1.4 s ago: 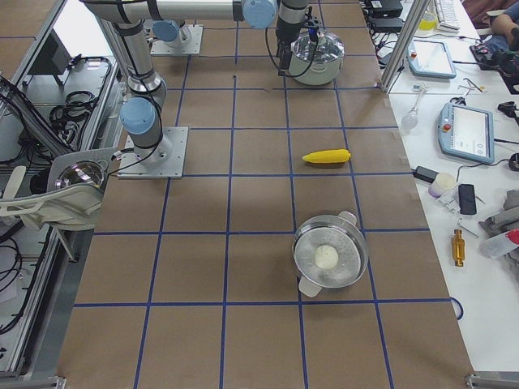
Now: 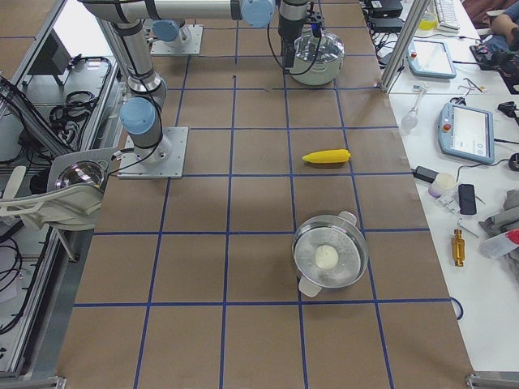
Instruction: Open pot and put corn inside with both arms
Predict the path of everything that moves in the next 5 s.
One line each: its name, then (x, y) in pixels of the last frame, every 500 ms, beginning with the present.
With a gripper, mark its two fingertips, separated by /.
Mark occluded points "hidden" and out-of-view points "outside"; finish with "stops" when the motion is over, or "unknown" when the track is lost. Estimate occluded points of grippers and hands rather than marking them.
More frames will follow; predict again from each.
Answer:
glass pot lid: (317, 46) (317, 46) (317, 46) (317, 46) (317, 46) (317, 46) (317, 46) (317, 46) (317, 46) (317, 46) (317, 34)
left gripper: (286, 74)/(287, 67) (286, 73)/(287, 67) (286, 73)/(287, 67) (286, 73)/(287, 66) (287, 73)/(287, 67) (287, 74)/(287, 68) (290, 82)/(291, 75) (294, 92)/(296, 85) (308, 117)/(308, 109) (321, 143)/(320, 134) (327, 156)/(327, 147)

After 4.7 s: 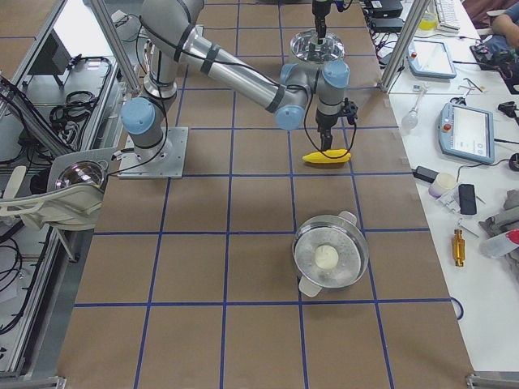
yellow corn cob: (327, 156) (327, 156) (329, 152) (336, 141) (330, 93) (324, 44) (321, 38) (318, 45) (317, 53) stops
glass pot lid: (317, 46) (317, 28) (312, 12) (300, 1) (292, 10) (284, 20) (282, 24) stops
left gripper: (325, 152)/(324, 143) (329, 158)/(328, 150) (333, 159)/(332, 151) (339, 149)/(337, 140) (332, 101)/(331, 93) (326, 53)/(325, 45) (323, 46)/(322, 39) (321, 52)/(320, 45) (321, 47)/(320, 39) (315, 48)/(314, 41) (301, 58)/(301, 51)
right gripper: (321, 42)/(320, 36) (320, 23)/(319, 18) (319, 11)/(319, 6) outside outside (282, 17)/(282, 12) (282, 20)/(282, 15) (281, 23)/(281, 18) (281, 23)/(281, 19) (281, 23)/(281, 19) outside

